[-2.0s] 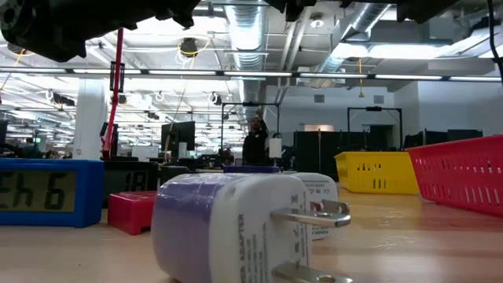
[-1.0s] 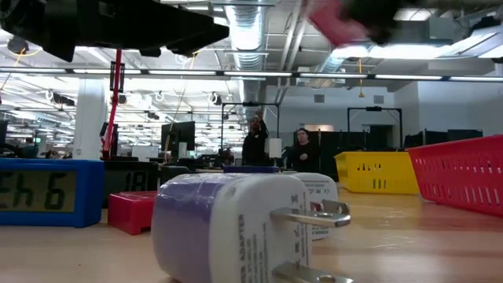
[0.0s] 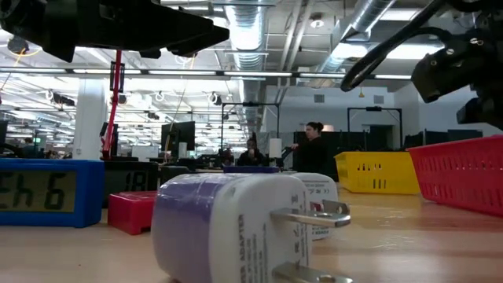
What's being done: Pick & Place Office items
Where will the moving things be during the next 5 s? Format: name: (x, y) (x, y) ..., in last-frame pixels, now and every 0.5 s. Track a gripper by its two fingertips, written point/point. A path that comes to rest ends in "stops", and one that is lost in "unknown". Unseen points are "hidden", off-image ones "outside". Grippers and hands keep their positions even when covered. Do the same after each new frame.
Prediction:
robot's left gripper: (228, 33)/(214, 27) (228, 33)/(214, 27) (228, 33)/(214, 27) (228, 33)/(214, 27) (228, 33)/(214, 27) (228, 33)/(214, 27) (228, 33)/(214, 27) (228, 33)/(214, 27) (228, 33)/(214, 28) (221, 64)/(204, 55) (216, 78)/(195, 72)
robot's right gripper: outside outside outside outside outside outside outside outside (486, 126)/(474, 129) (344, 94)/(346, 101) (305, 125)/(312, 129)

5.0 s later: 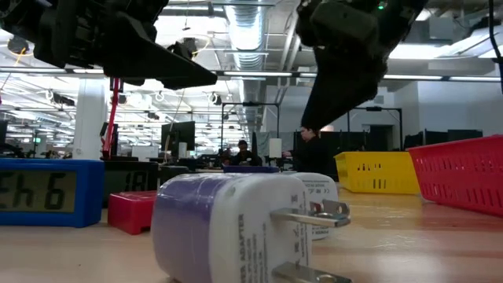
robot's left gripper: (216, 78)/(195, 72) (221, 107)/(198, 108) (230, 147)/(218, 161) (238, 161)/(230, 180) (242, 154)/(241, 171) (245, 154)/(241, 171) (220, 98)/(208, 92) (192, 80)/(173, 68) (190, 77)/(170, 64) stops
robot's right gripper: (305, 125)/(312, 129) (289, 161)/(298, 163) (281, 164)/(291, 166) (281, 188)/(292, 187) (261, 178)/(273, 182) (262, 170)/(271, 174) (269, 148)/(271, 148) (255, 141)/(254, 138) (258, 143)/(246, 143) (248, 149)/(236, 147) (251, 176)/(238, 172)

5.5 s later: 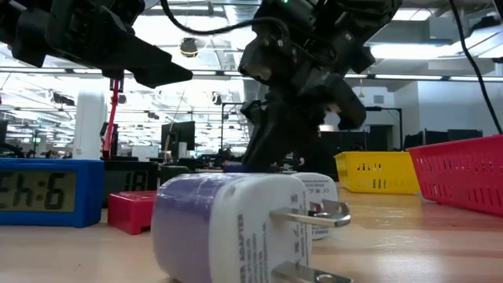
dark purple box: (251, 178) (376, 104) hidden hidden hidden hidden hidden hidden hidden hidden hidden
robot's left gripper: (192, 75)/(172, 62) (191, 77)/(171, 64) (191, 77)/(171, 64) (194, 66)/(175, 51) (194, 65)/(176, 49) (194, 65)/(176, 49) (193, 72)/(173, 57) (176, 122)/(167, 117) (176, 136)/(180, 126) (190, 160)/(197, 158) (172, 176)/(179, 182)
robot's right gripper: (247, 169)/(245, 169) (354, 65)/(352, 69) outside outside outside outside (411, 76)/(405, 88) (319, 91)/(327, 105) (307, 101)/(317, 117) stops

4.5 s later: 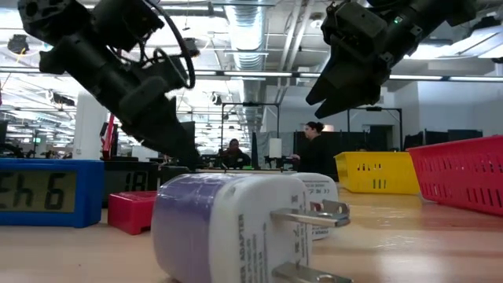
black device with white label: (174, 179) (172, 179) (170, 179) (191, 128) (209, 68) (205, 64) (210, 68) (294, 178) (324, 188) stops
robot's left gripper: (190, 160)/(197, 158) (172, 176)/(179, 182) (171, 180)/(174, 184) (200, 152)/(198, 145) (224, 77)/(214, 53) (221, 70)/(209, 42) (224, 72)/(211, 41) (212, 75)/(210, 72) (209, 81)/(209, 80) (210, 85)/(210, 85) (205, 93)/(205, 92)
robot's right gripper: (309, 103)/(317, 116) (310, 103)/(317, 116) (310, 103)/(317, 116) (298, 93)/(301, 102) (246, 40)/(241, 41) (219, 48)/(214, 47) (219, 50)/(217, 50) (223, 68)/(223, 68) (273, 113)/(272, 118) (314, 83)/(305, 118) (319, 169)/(306, 171)

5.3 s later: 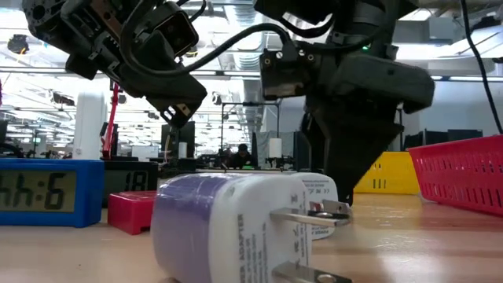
black device with white label: (326, 189) (309, 130) (271, 28) hidden hidden hidden hidden hidden hidden hidden hidden
robot's left gripper: (204, 94)/(204, 94) (209, 82)/(209, 81) (237, 64)/(236, 63) (247, 6)/(245, 10) outside outside outside outside outside outside outside
robot's right gripper: (329, 208)/(317, 200) (307, 146)/(302, 148) (255, 30)/(257, 47) outside outside outside outside outside outside outside outside

